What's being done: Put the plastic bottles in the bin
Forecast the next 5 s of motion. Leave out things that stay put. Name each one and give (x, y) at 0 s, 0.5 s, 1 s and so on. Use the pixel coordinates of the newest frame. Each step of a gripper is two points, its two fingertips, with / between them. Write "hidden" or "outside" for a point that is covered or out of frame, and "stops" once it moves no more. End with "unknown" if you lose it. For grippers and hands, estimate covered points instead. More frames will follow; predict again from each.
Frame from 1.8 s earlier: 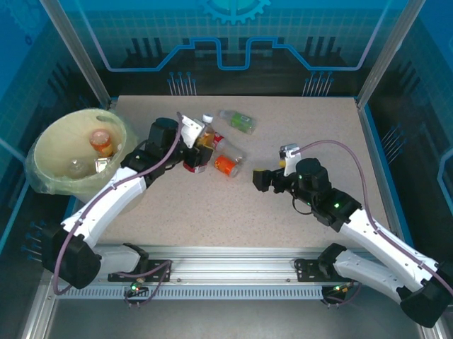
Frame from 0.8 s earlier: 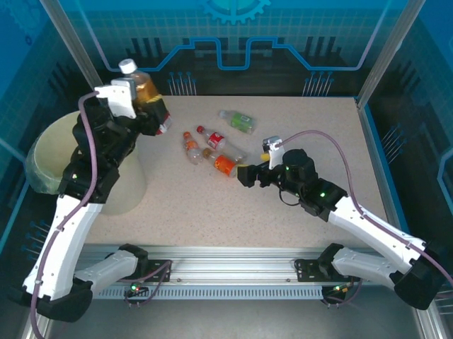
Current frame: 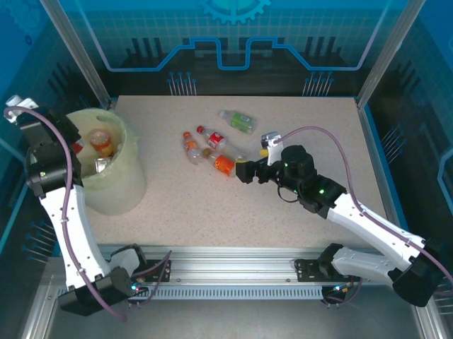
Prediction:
amber tea bottle with white cap: (48, 127) (62, 140) (76, 153) (85, 160) hidden hidden hidden (85, 160) stops
orange-label bottle with gold cap: (222, 163) (222, 163) (222, 163) (221, 163) (221, 163) (220, 163) (220, 163) (219, 164) (216, 160) (213, 157) (213, 157)
robot's left gripper: (39, 133)/(57, 121) (34, 153)/(53, 143) (23, 158)/(54, 140) (42, 150)/(72, 132) (90, 134)/(116, 119) (133, 129)/(153, 120) (148, 129)/(165, 121) (183, 148)/(201, 139) (194, 157)/(211, 146) (205, 157)/(220, 147) (213, 154)/(222, 149)
robot's right gripper: (237, 162)/(260, 152) (234, 157)/(257, 146) (235, 155)/(259, 148) (232, 152)/(257, 147) (226, 161)/(249, 149) (222, 173)/(240, 161) (222, 180)/(237, 169) (229, 185)/(240, 178) (227, 184)/(238, 179) (216, 179)/(225, 174) (212, 175)/(221, 170)

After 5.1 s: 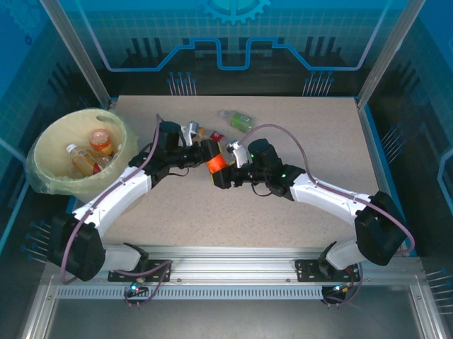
orange-label bottle with gold cap: (213, 157) (200, 146) (160, 123) (120, 120) (81, 121) (76, 133) (85, 139) (84, 143) stops
robot's left gripper: (212, 155)/(221, 150) (199, 144)/(210, 141) (161, 118)/(176, 117) (107, 106)/(123, 100) (67, 122)/(77, 108) (61, 141)/(66, 115) (54, 140)/(57, 109) (97, 112)/(115, 89) (157, 109)/(184, 99) (178, 131)/(202, 126) (180, 150)/(198, 143)
robot's right gripper: (212, 176)/(222, 170) (221, 174)/(240, 159) (242, 166)/(266, 156) (246, 164)/(271, 155) (245, 164)/(270, 156) (246, 164)/(270, 156) (247, 163)/(271, 156) (254, 160)/(279, 158) (259, 161)/(283, 159) (262, 164)/(287, 162) (267, 164)/(292, 162)

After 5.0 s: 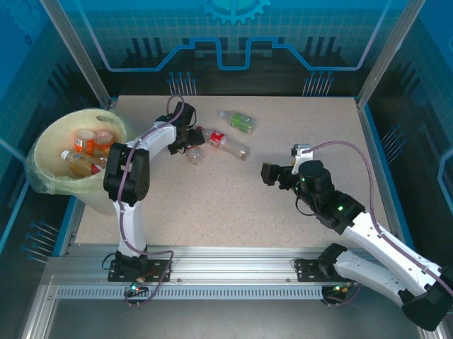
small bottle with orange cap: (192, 148) (189, 137) (187, 127) (183, 115) (146, 95) (92, 99) (100, 114) (108, 129) (111, 141) (112, 149) hidden
robot's left gripper: (179, 149)/(198, 143) (186, 155)/(198, 151) (186, 148)/(196, 144) (182, 122)/(192, 119) (146, 102)/(160, 101) (87, 106)/(103, 101) (97, 130)/(111, 124) (103, 136)/(124, 126) (97, 136)/(124, 123) (120, 127)/(144, 115) (174, 121)/(198, 113)
robot's right gripper: (267, 164)/(292, 162) (265, 166)/(290, 164) (253, 173)/(275, 165) (251, 171)/(274, 162) (248, 170)/(271, 162) (246, 168)/(268, 160) stops

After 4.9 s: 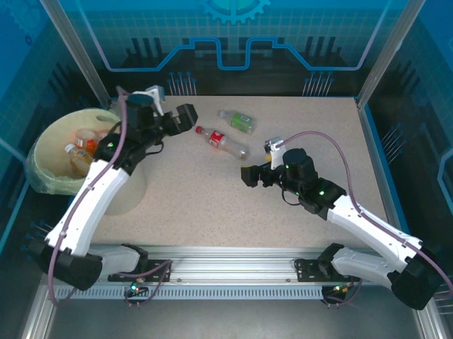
clear cola bottle with red label: (224, 143) (224, 143) (224, 143) (223, 145) (221, 148) (218, 147) (212, 136) (190, 110) (135, 106) (85, 120) (56, 143)
robot's left gripper: (167, 119)/(192, 111) (188, 140)/(209, 127) (198, 141)/(216, 127) (207, 150)/(225, 137) (210, 150)/(224, 143) (212, 152)/(223, 148) (209, 134)/(221, 131) (185, 107)/(198, 104) (129, 103)/(145, 99) (69, 118)/(86, 109) (42, 147)/(56, 134)
robot's right gripper: (243, 167)/(266, 158) (252, 168)/(275, 159) (255, 170)/(278, 162) (259, 169)/(283, 162) (259, 170)/(283, 162) (259, 170)/(283, 163) (255, 169)/(278, 161) (254, 168)/(277, 160) (249, 169)/(272, 160) (246, 166)/(269, 158) (241, 163)/(264, 154)

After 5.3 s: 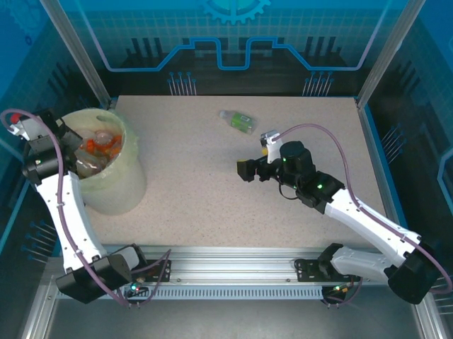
clear cola bottle with red label: (61, 147) (90, 145) stops
green-label bottle: (239, 121) (239, 121) (239, 121) (239, 121) (239, 121) (239, 121) (239, 121) (239, 121) (239, 119) (242, 122) (249, 136)
robot's left gripper: (50, 151)/(65, 136) (63, 152)/(85, 131) (72, 139)/(99, 119) (120, 114)/(148, 102) (183, 109)/(211, 106) (182, 119)/(210, 116) (171, 128)/(199, 124) (165, 128)/(193, 125) (169, 129)/(196, 128) (181, 131)/(206, 130) (199, 133)/(220, 129)
robot's right gripper: (239, 161)/(262, 152) (239, 162)/(262, 153) (239, 163)/(262, 153) (247, 163)/(271, 155) (257, 162)/(282, 157) (261, 148)/(282, 139) (248, 133)/(265, 121) (242, 130)/(256, 118) (243, 131)/(251, 124) (247, 137)/(256, 130) (249, 157)/(261, 151)

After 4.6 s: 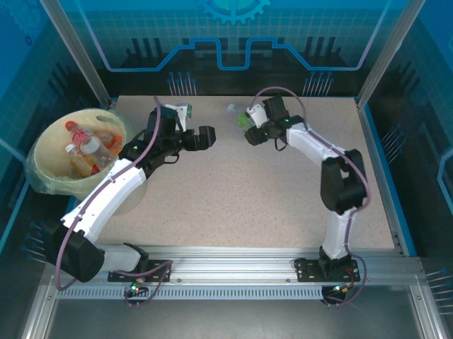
green-label bottle: (245, 122) (250, 139) (254, 152) (253, 150) (251, 149) (247, 149) (243, 147) (233, 144) (193, 131) (138, 110) (74, 107)
robot's left gripper: (187, 133)/(212, 132) (203, 136)/(224, 133) (222, 145)/(243, 143) (224, 140)/(245, 137) (235, 142)/(252, 141) (236, 145)/(255, 142) (239, 146)/(253, 144) (233, 143)/(244, 141) (191, 130)/(205, 129) (133, 108)/(153, 108) (65, 111)/(86, 107)
robot's right gripper: (249, 136)/(258, 129) (250, 165)/(262, 159) (251, 172)/(263, 167) (250, 166)/(262, 163) (244, 165)/(255, 161) (245, 166)/(256, 163) (236, 165)/(247, 160) (231, 171)/(248, 158) (239, 168)/(259, 150) (248, 156)/(272, 144) (249, 154)/(274, 145)

